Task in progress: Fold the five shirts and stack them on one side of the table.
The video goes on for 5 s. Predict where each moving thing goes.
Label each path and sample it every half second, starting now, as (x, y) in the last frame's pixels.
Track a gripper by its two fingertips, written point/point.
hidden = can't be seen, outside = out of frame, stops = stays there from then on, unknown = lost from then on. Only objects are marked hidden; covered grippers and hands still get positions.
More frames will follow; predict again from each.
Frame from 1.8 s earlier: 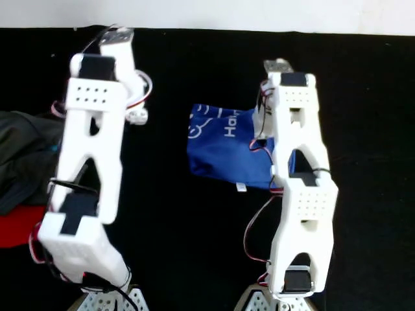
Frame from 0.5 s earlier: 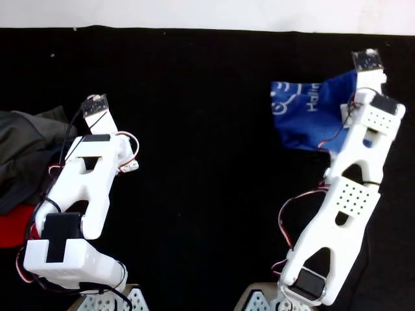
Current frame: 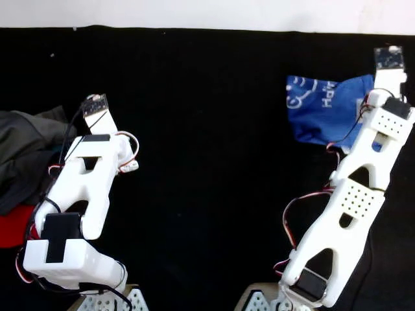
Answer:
dark olive shirt: (31, 159) (31, 159) (31, 159) (33, 155) (42, 139) (64, 127) (139, 128) (178, 151) (167, 175) (163, 175) (160, 173)
left gripper: (128, 170)/(119, 171) (114, 165)/(102, 167) (59, 146)/(38, 150) (64, 147)/(48, 149) (80, 109)/(68, 111) (101, 75)/(91, 75) (142, 52)/(130, 48) (142, 78)/(132, 75) (101, 135)/(93, 135) (75, 143)/(68, 144) (61, 140)/(54, 142)
right gripper: (359, 121)/(373, 124) (363, 105)/(384, 110) (341, 99)/(366, 103) (304, 145)/(329, 144) (311, 164)/(336, 166) (319, 180)/(343, 184) (328, 184)/(351, 188) (318, 181)/(341, 184) (246, 191)/(269, 185) (199, 220)/(217, 206) (200, 228)/(215, 212)

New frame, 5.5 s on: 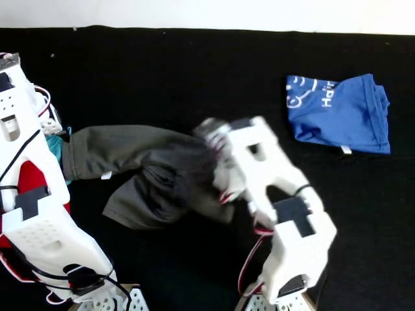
dark olive shirt: (160, 172) (160, 172) (160, 172) (164, 172) (177, 172) (191, 174) (192, 174) (199, 159) (211, 135) (220, 110) (229, 104)
left gripper: (61, 141)/(54, 143) (61, 141)/(54, 143) (61, 141)/(54, 143) (67, 138)/(54, 140) (99, 140)/(76, 141) (144, 156)/(119, 152) (142, 174)/(119, 170) (128, 145)/(119, 143) (117, 91)/(108, 90) (78, 65)/(66, 60) (63, 61)/(49, 54)
right gripper: (224, 198)/(240, 187) (220, 193)/(240, 183) (215, 210)/(228, 201) (245, 192)/(253, 189) (292, 169)/(300, 167) (313, 168)/(321, 168) (313, 168)/(321, 168) (323, 140)/(332, 139) (338, 92)/(350, 91) (386, 42)/(396, 41) (406, 51)/(414, 49)

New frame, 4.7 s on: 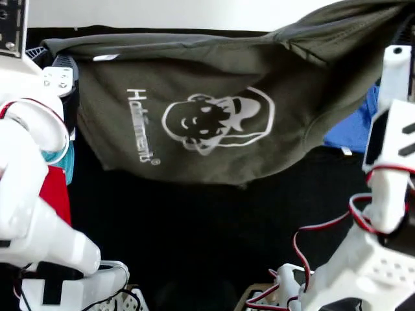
dark olive shirt: (224, 100) (232, 107) (235, 165) (231, 161) (224, 151) (214, 138) (207, 137) (205, 154) (205, 163) (206, 169) (206, 170)
left gripper: (62, 55)/(49, 49) (64, 64)/(49, 57) (64, 86)/(49, 79) (39, 116)/(21, 109) (50, 106)/(34, 101) (85, 71)/(74, 68) (108, 66)/(100, 65) (113, 109)/(106, 107) (111, 146)/(103, 144) (113, 178)/(105, 177) (113, 186)/(105, 185)
right gripper: (405, 23)/(414, 21) (407, 70)/(414, 67) outside outside outside outside (308, 58)/(317, 57) (286, 119)/(294, 118) (289, 161)/(297, 159) (291, 202)/(299, 201) (293, 210)/(300, 209)

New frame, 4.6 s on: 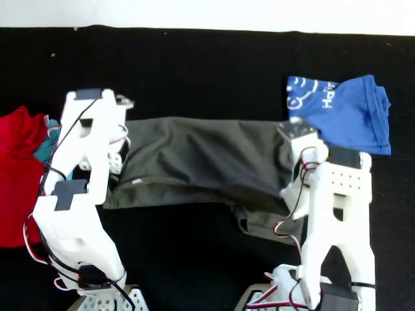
dark olive shirt: (206, 170) (206, 171) (206, 171) (206, 172) (206, 172) (206, 171) (203, 165) stops
left gripper: (113, 185)/(106, 183) (113, 186)/(105, 185) (112, 188)/(105, 187) (113, 192)/(101, 189) (120, 176)/(98, 174) (122, 148)/(104, 145) (113, 136)/(101, 134) (101, 128)/(92, 128) (96, 137)/(88, 137) (98, 154)/(90, 154) (100, 172)/(91, 172)
right gripper: (291, 210)/(299, 209) (293, 210)/(301, 209) (295, 209)/(303, 209) (293, 215)/(303, 215) (287, 207)/(305, 206) (269, 168)/(288, 165) (264, 144)/(278, 142) (265, 127)/(277, 125) (273, 127)/(285, 126) (284, 136)/(295, 136) (294, 146)/(305, 146)

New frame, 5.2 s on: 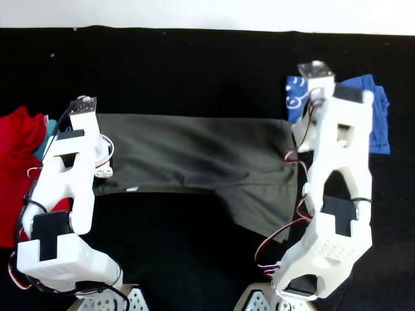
dark olive shirt: (202, 162) (202, 162) (202, 162) (202, 162) (202, 162) (201, 161) (200, 159) (197, 155) (194, 151) stops
right gripper: (298, 150)/(309, 150) (254, 187)/(268, 182) (239, 207)/(256, 200) (234, 212)/(252, 204) (232, 223)/(251, 213) (242, 230)/(256, 221) (247, 218)/(255, 214) (250, 181)/(258, 177) (252, 143)/(261, 141) (261, 122)/(274, 121) (244, 154)/(261, 149)

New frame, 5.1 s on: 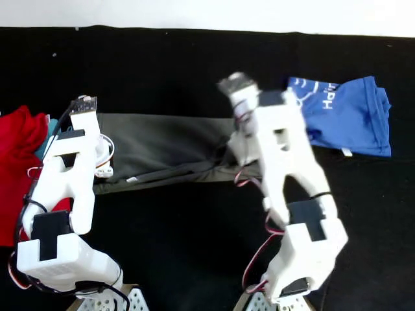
dark olive shirt: (194, 150) (193, 149) (193, 149) (193, 149) (193, 149) (194, 149) (174, 146) (211, 144) (222, 144) (228, 144) (228, 146)
left gripper: (101, 179)/(92, 179) (101, 179)/(92, 179) (96, 169)/(85, 170) (100, 157)/(77, 158) (109, 157)/(82, 158) (107, 155)/(98, 155) (82, 134)/(75, 135) (191, 125)/(184, 121) (236, 135)/(225, 127) (261, 134)/(243, 124) (226, 135)/(212, 128)
right gripper: (240, 163)/(257, 157) (225, 148)/(237, 144) (229, 132)/(244, 127) (255, 149)/(274, 143) (267, 170)/(288, 163) (297, 185)/(316, 184) (305, 236)/(316, 238) (302, 252)/(312, 254) stops

